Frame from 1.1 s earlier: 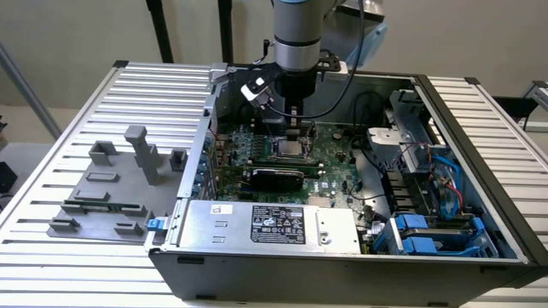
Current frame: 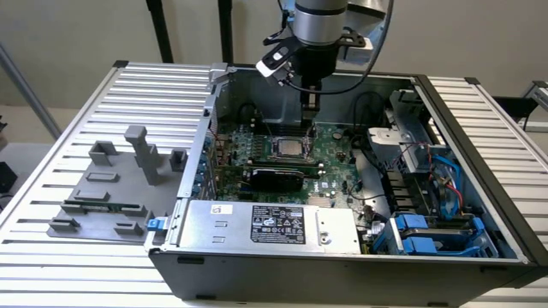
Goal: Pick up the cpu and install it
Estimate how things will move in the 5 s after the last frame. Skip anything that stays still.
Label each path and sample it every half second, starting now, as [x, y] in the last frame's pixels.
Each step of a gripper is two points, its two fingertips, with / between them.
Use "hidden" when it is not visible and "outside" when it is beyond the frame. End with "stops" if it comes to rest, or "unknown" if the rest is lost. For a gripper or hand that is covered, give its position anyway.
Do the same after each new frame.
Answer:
metal CPU socket retention plate: [309, 140] [309, 140] [309, 140] [309, 140] [309, 140] [308, 140] [307, 140] [307, 139] [302, 141] [298, 143] [294, 145]
gripper: [308, 124]/[308, 124] [320, 122]/[320, 121] [328, 123]/[328, 123] [328, 126]/[328, 126] [327, 130]/[327, 130] [326, 133]/[326, 133] [324, 134]/[324, 134] [315, 134]/[315, 133] [307, 133]/[307, 133] [299, 133]/[299, 133] [292, 133]/[292, 133]

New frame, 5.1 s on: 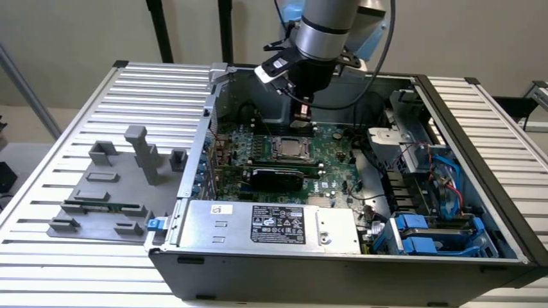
gripper: [290, 133]/[290, 133] [283, 134]/[283, 134] [279, 136]/[279, 136] [279, 139]/[279, 139] [276, 141]/[276, 141] [275, 144]/[275, 144] [275, 147]/[275, 147] [274, 149]/[274, 149] [274, 149]/[274, 149] [274, 143]/[274, 143] [268, 139]/[268, 139]

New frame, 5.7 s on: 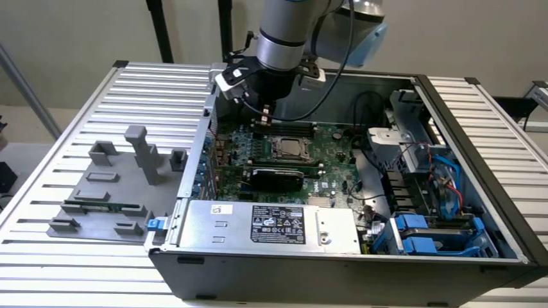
gripper: [256, 138]/[256, 138] [253, 137]/[253, 136] [253, 135]/[253, 135] [254, 133]/[254, 133] [254, 130]/[254, 130] [254, 126]/[254, 126] [253, 122]/[253, 121] [251, 117]/[251, 117] [252, 116]/[252, 116] [254, 116]/[254, 116] [259, 116]/[259, 116]

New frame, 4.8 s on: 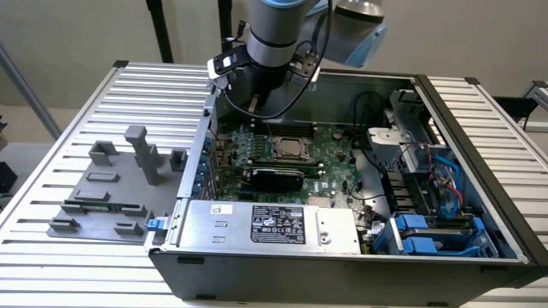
thin metal socket lever: [268, 126] [273, 126] [279, 126] [282, 126] [284, 126] [284, 127] stops
gripper: [256, 116]/[257, 116] [262, 116]/[262, 116] [270, 116]/[270, 116] [277, 117]/[278, 117] [278, 119]/[278, 118] [276, 122]/[277, 121] [275, 125]/[275, 125] [273, 128]/[273, 128] stops

